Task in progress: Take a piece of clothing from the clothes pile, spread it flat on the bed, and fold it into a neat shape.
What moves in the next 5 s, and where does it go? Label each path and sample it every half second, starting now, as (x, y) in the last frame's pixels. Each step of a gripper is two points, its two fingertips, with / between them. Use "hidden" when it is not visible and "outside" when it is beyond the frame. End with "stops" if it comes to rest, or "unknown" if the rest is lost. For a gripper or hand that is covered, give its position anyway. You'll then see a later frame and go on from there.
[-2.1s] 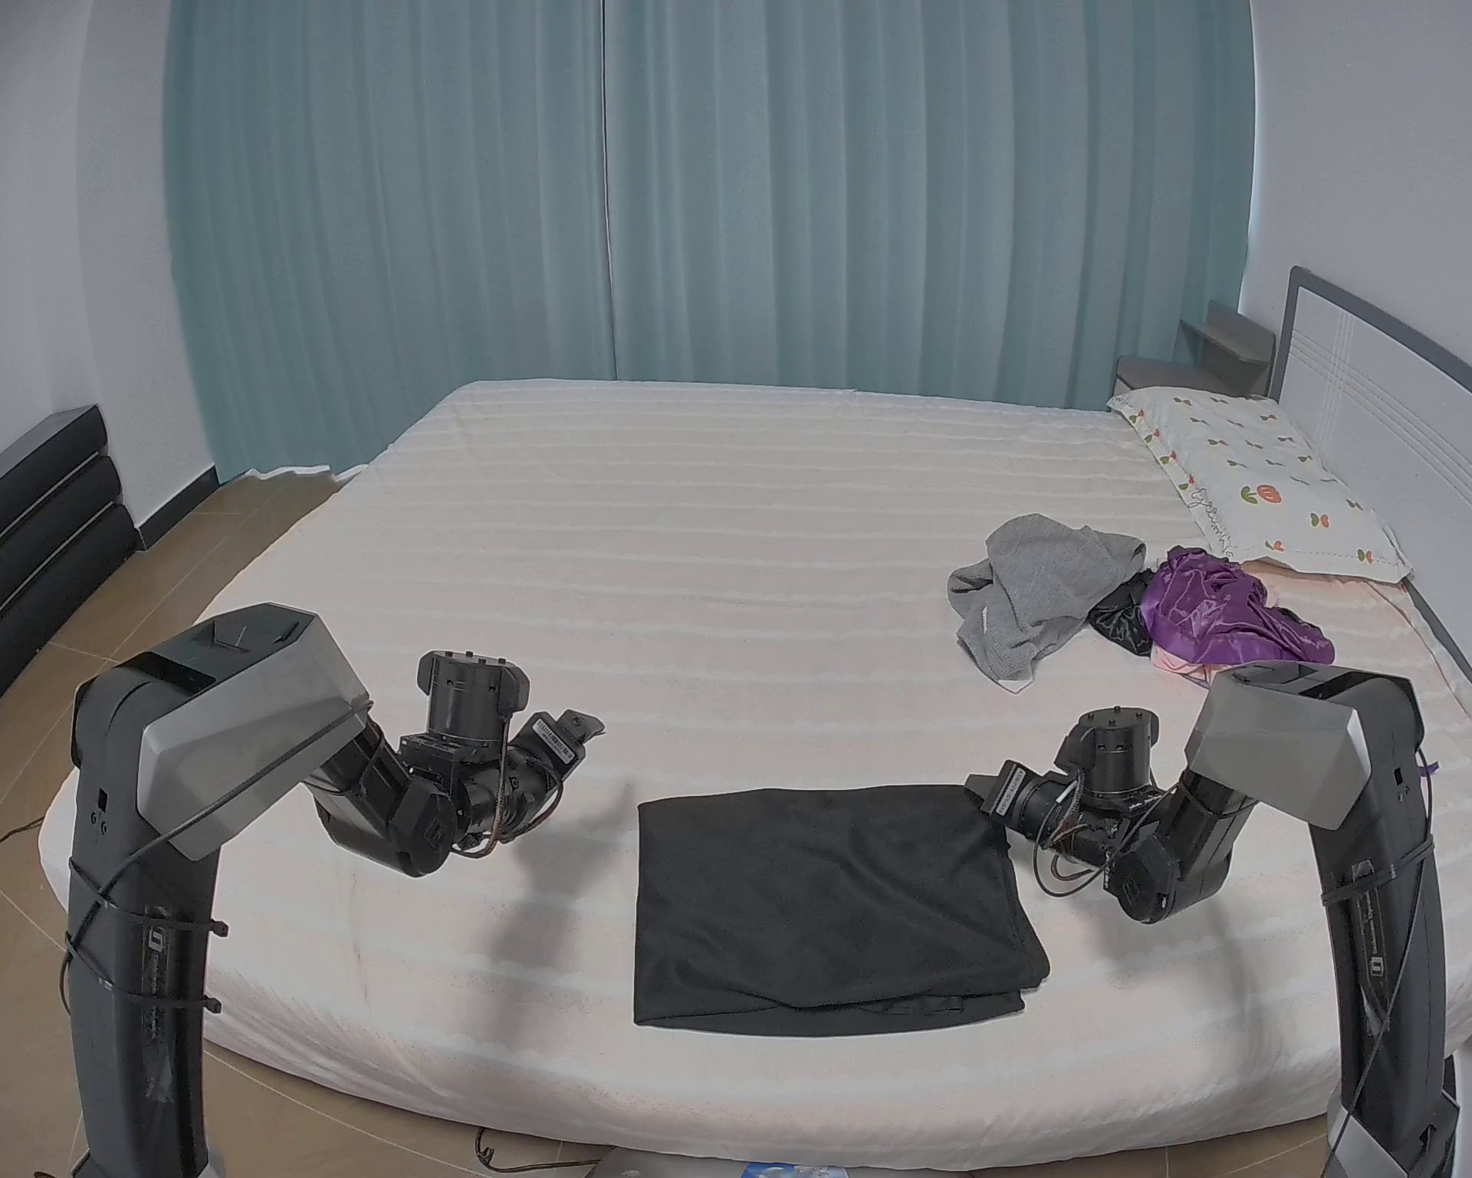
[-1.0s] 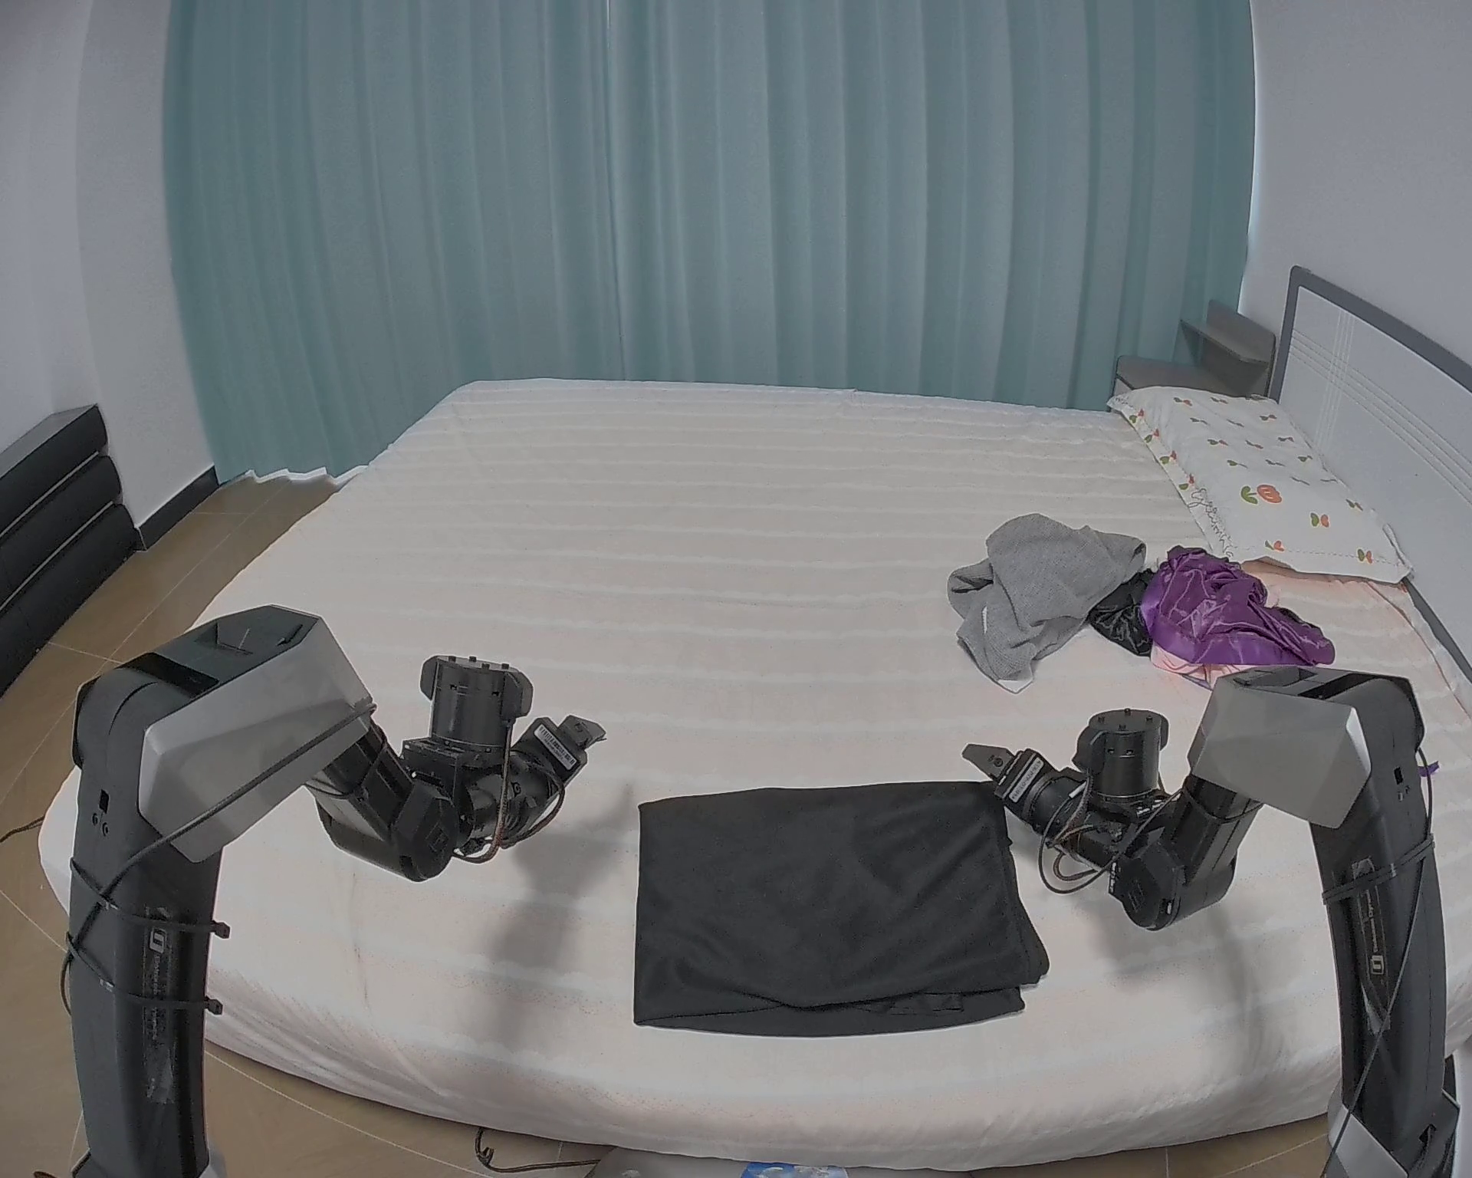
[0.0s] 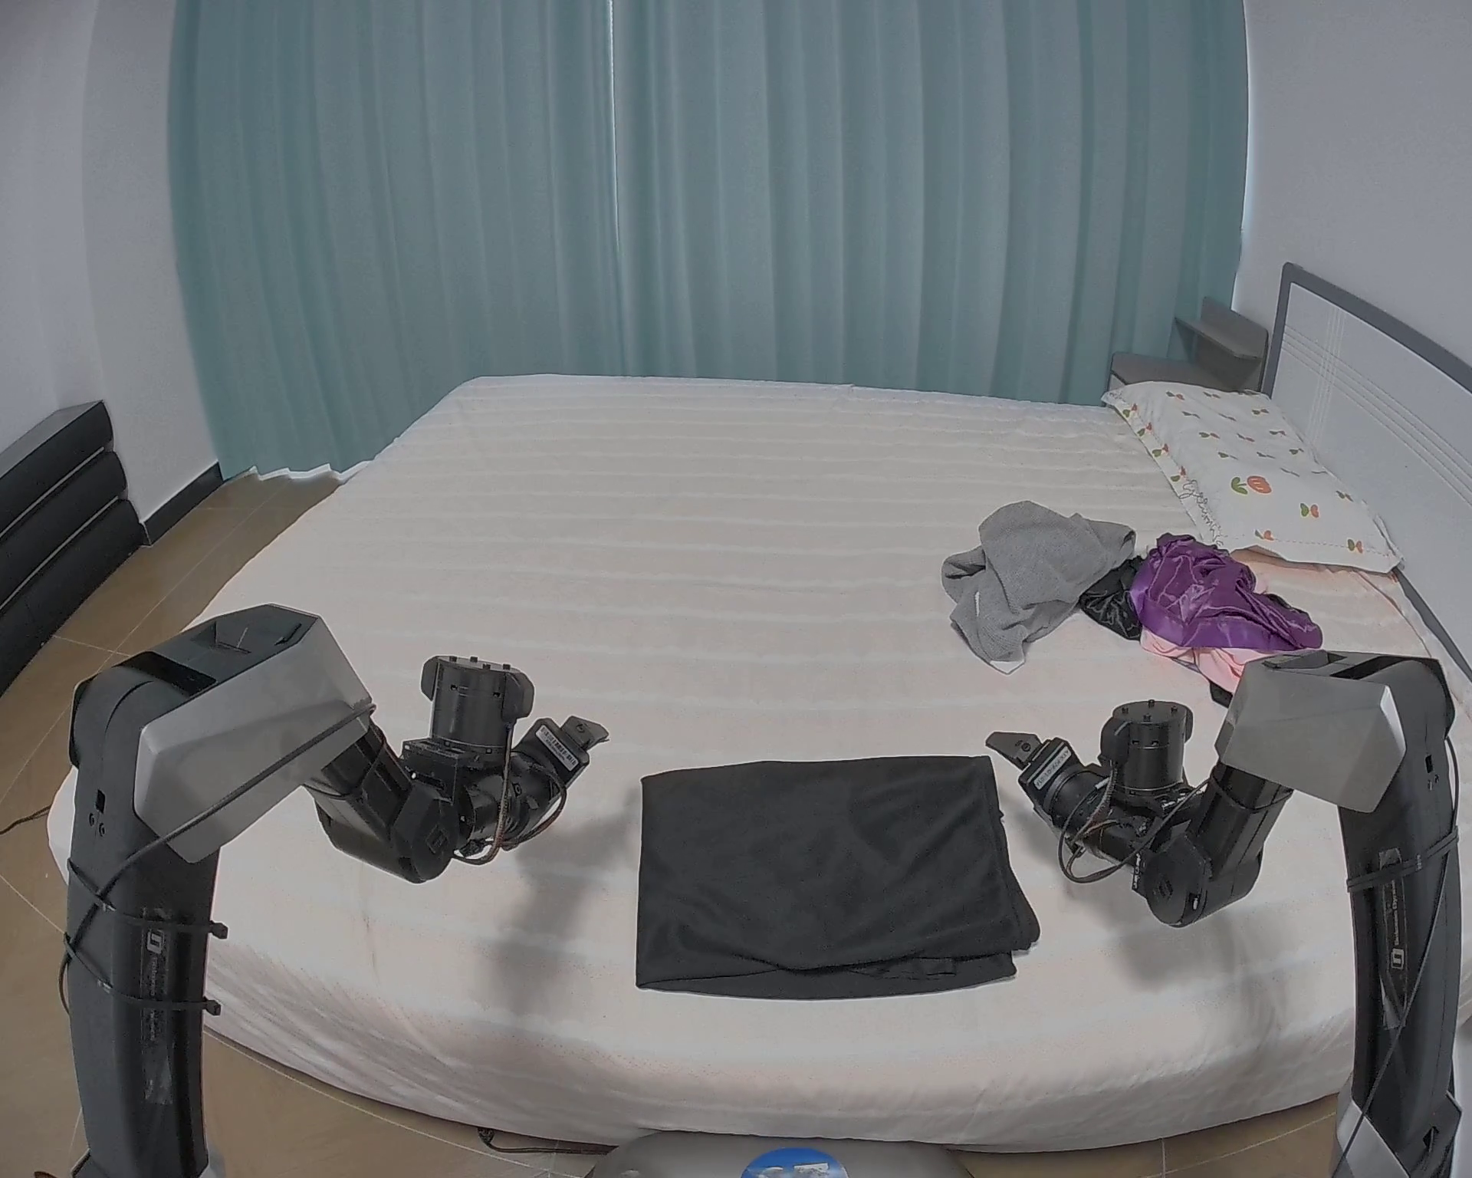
black folded garment: (828, 877) (828, 874) (775, 886) (775, 890) (775, 890) (775, 890) (775, 890) (775, 889) (775, 888) (768, 887) (761, 885)
robot's left gripper: (538, 807)/(599, 737) (539, 808)/(602, 737) (540, 809)/(603, 738) (540, 827)/(611, 765) (540, 848)/(620, 802) (562, 868)/(648, 835) (569, 870)/(656, 838) (616, 854)/(621, 852) (611, 849)/(616, 847) (600, 834)/(606, 831) (592, 825)/(597, 822)

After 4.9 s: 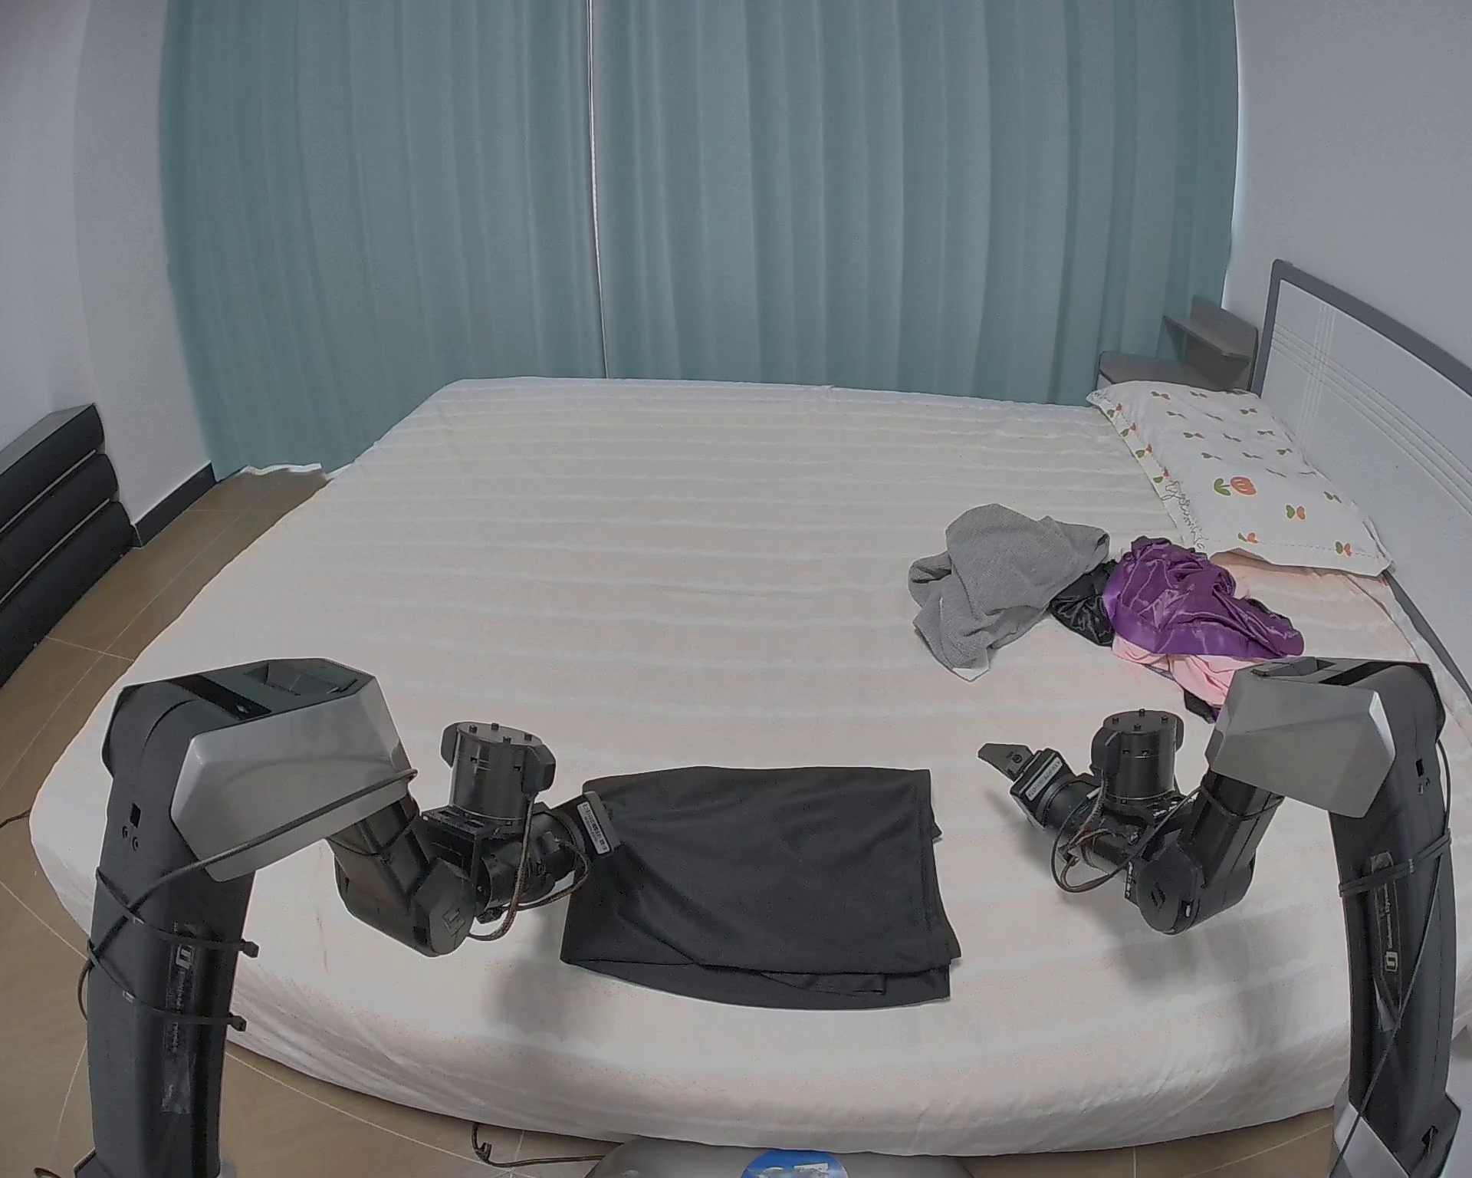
black folded garment: (761, 886) (761, 882) (761, 879) (761, 875) (763, 870) (761, 870) (741, 878) (723, 879) stops
robot's left gripper: (592, 826)/(598, 824) (588, 818)/(594, 815) (584, 816)/(589, 814) (581, 816)/(586, 813) (581, 815)/(586, 813) (581, 817)/(587, 814) (563, 819)/(567, 816) (543, 822)/(548, 820) (507, 839)/(588, 800) (455, 803)/(535, 753) (349, 744)/(431, 678)
robot's right gripper: (986, 754)/(1033, 815) (986, 754)/(1033, 815) (986, 755)/(1033, 816) (986, 755)/(1033, 816) (986, 755)/(1033, 816) (985, 755)/(1033, 816) (986, 756)/(1033, 817) (985, 756)/(1033, 816) (985, 756)/(1033, 816) (1012, 750)/(1065, 810) (1079, 690)/(1137, 751)

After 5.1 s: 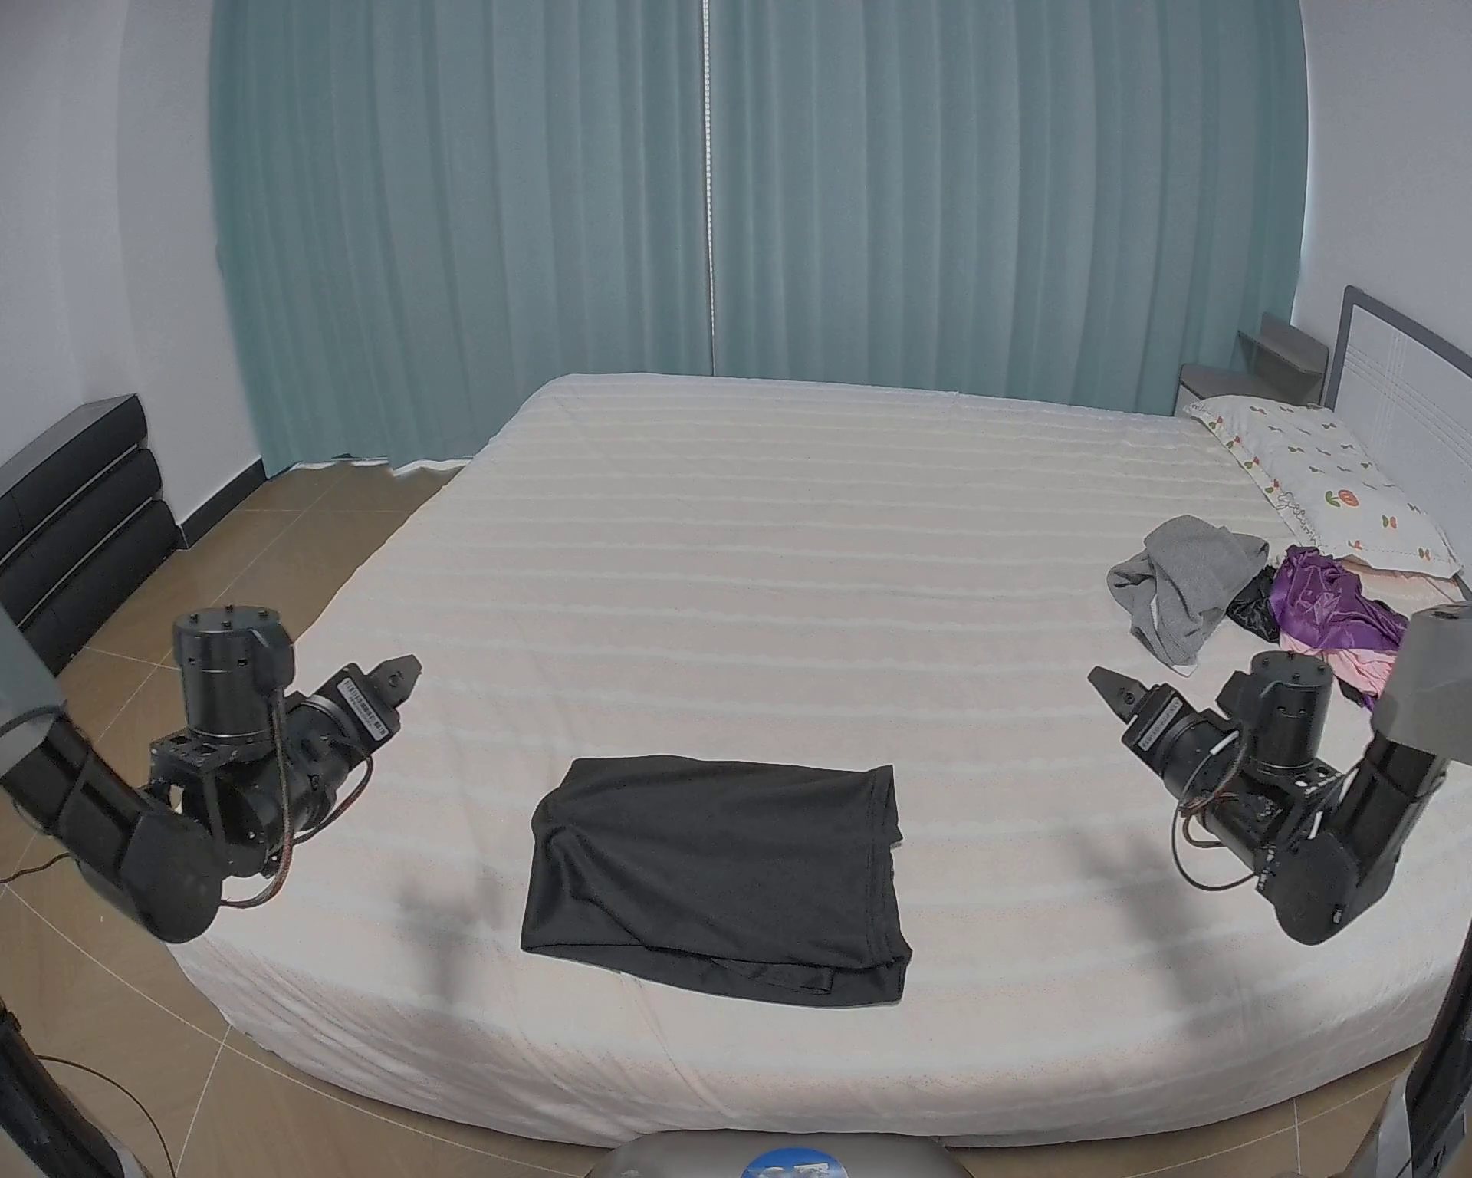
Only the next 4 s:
robot's left gripper: (325, 737)/(408, 669) (204, 687)/(286, 612) (46, 747)/(123, 701) outside outside (2, 925)/(100, 975) (60, 965)/(161, 1026) (73, 981)/(178, 1041) (67, 980)/(170, 1033)
robot's right gripper: (1097, 678)/(1158, 737) (1242, 634)/(1308, 683) (1367, 811)/(1426, 821) (1462, 908)/outside outside (1423, 949)/outside (1380, 993)/(1461, 939) stops

